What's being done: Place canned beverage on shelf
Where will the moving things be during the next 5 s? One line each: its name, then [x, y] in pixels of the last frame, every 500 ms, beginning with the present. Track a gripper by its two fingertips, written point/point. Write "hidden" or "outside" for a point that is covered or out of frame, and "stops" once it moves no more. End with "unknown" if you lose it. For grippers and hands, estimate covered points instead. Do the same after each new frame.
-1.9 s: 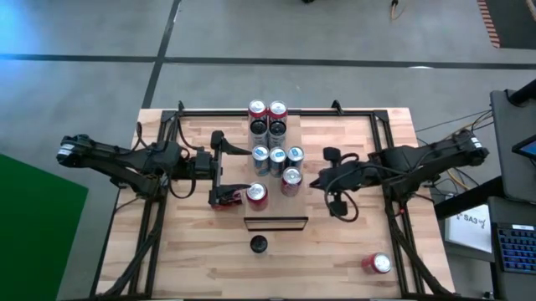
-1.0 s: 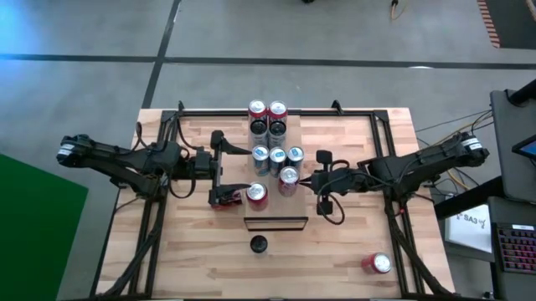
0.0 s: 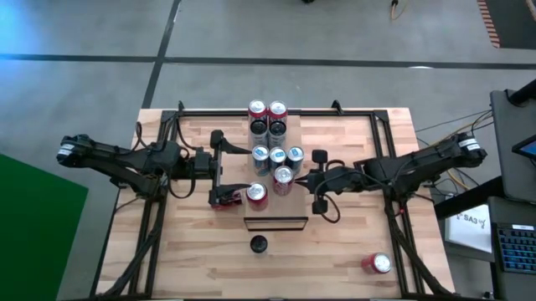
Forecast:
red soda can: [283, 181] [279, 181] [275, 181] [272, 180] [271, 180] stops
robot's left gripper: [252, 153]/[252, 183] [252, 153]/[252, 183] [252, 153]/[252, 183] [252, 154]/[252, 183] [255, 154]/[256, 183] [243, 149]/[250, 169] [245, 160]/[245, 160] [248, 158]/[248, 159] [243, 154]/[243, 154] [243, 169]/[243, 169] [244, 177]/[244, 177]
robot's right gripper: [295, 181]/[295, 181] [288, 181]/[288, 181] [285, 181]/[285, 181] [281, 186]/[281, 186] [282, 186]/[282, 186] [292, 182]/[292, 182] [291, 183]/[291, 183] [291, 183]/[291, 183] [289, 183]/[289, 183] [282, 179]/[282, 179] [277, 179]/[277, 179]

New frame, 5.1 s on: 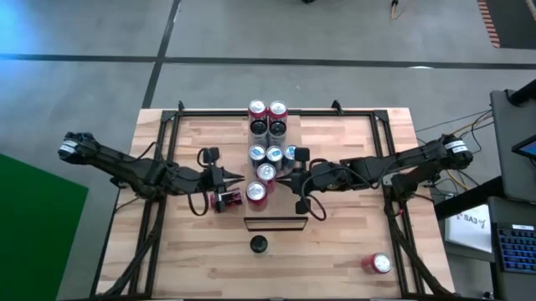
robot's left gripper: [244, 178]/[244, 178] [246, 180]/[246, 180] [239, 171]/[239, 171] [225, 170]/[225, 170] [219, 172]/[219, 172] stops
robot's right gripper: [277, 179]/[277, 179] [278, 178]/[278, 178] [278, 160]/[278, 160] [262, 158]/[262, 158] [260, 168]/[260, 168] stops

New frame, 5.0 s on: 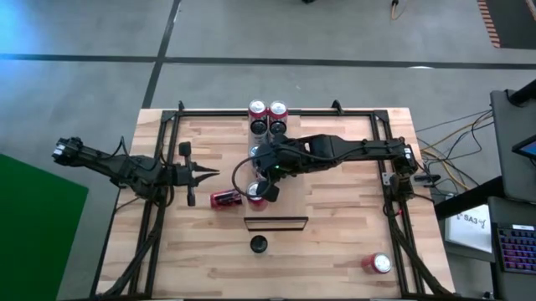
robot's right gripper: [259, 170]/[259, 170] [262, 169]/[262, 169] [283, 171]/[283, 171] [281, 173]/[281, 173] [277, 173]/[277, 173] [280, 174]/[280, 174] [280, 176]/[280, 176] [276, 177]/[276, 176] [274, 177]/[274, 177] [277, 177]/[277, 177] [281, 174]/[281, 174]

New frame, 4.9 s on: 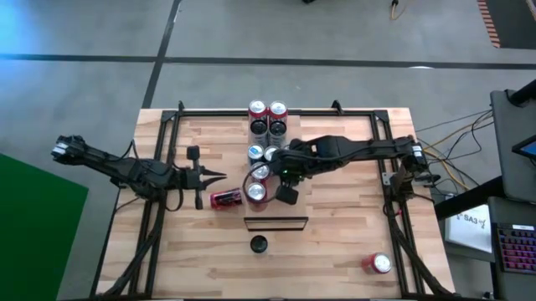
robot's right gripper: [281, 176]/[281, 176] [277, 166]/[277, 166] [277, 165]/[277, 165] [292, 168]/[292, 168] [292, 165]/[292, 165] [279, 172]/[279, 172] [274, 173]/[274, 173] [271, 175]/[271, 175] [270, 175]/[270, 175] [275, 173]/[275, 173] [284, 178]/[284, 178]

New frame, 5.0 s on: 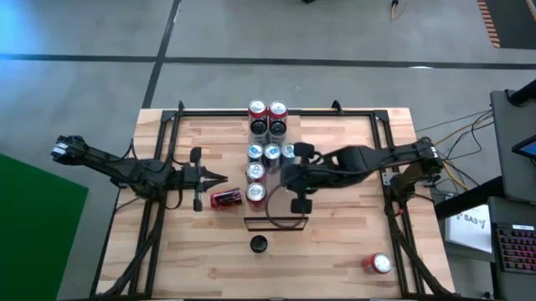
red soda can: [226, 199] [226, 199] [226, 199] [226, 199] [226, 199] [223, 195] [220, 190] [216, 183] [212, 170] [218, 168] [232, 179]
robot's left gripper: [228, 179]/[228, 179] [224, 188]/[224, 188] [217, 199]/[217, 199] [220, 189]/[224, 202] [224, 191]/[229, 209] [224, 192]/[228, 206] [215, 188]/[220, 201] [210, 177]/[216, 191] [203, 154]/[210, 171] [219, 168]/[224, 185] [232, 175]/[238, 194]
robot's right gripper: [284, 178]/[284, 178] [294, 184]/[294, 184] [296, 188]/[296, 188] [296, 188]/[296, 188] [296, 188]/[296, 188] [296, 191]/[296, 191] [296, 194]/[296, 194] [296, 194]/[296, 194] [293, 194]/[293, 194] [278, 188]/[278, 188] [277, 185]/[277, 185]

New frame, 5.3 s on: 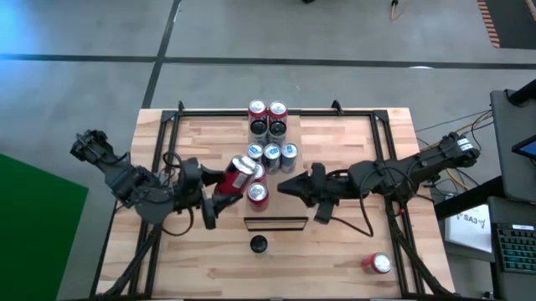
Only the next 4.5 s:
red soda can: [235, 179] [239, 178] [242, 182] [246, 187] [248, 189] [248, 189] [247, 188] [256, 172] [269, 147] [298, 156]
robot's left gripper: [233, 174]/[240, 191] [235, 172]/[243, 185] [239, 178]/[247, 191] [245, 182]/[253, 196] [247, 184]/[255, 199] [246, 183]/[254, 200] [243, 180]/[252, 198] [238, 171]/[245, 193] [235, 166]/[239, 196] [241, 176]/[244, 203]
robot's right gripper: [278, 189]/[278, 186] [259, 184]/[262, 187] [253, 174]/[254, 183] [248, 173]/[249, 185] [247, 174]/[248, 185] [247, 173]/[248, 183] [247, 172]/[248, 182] [250, 164]/[251, 172] [268, 143]/[278, 131] [299, 167]/[298, 144]

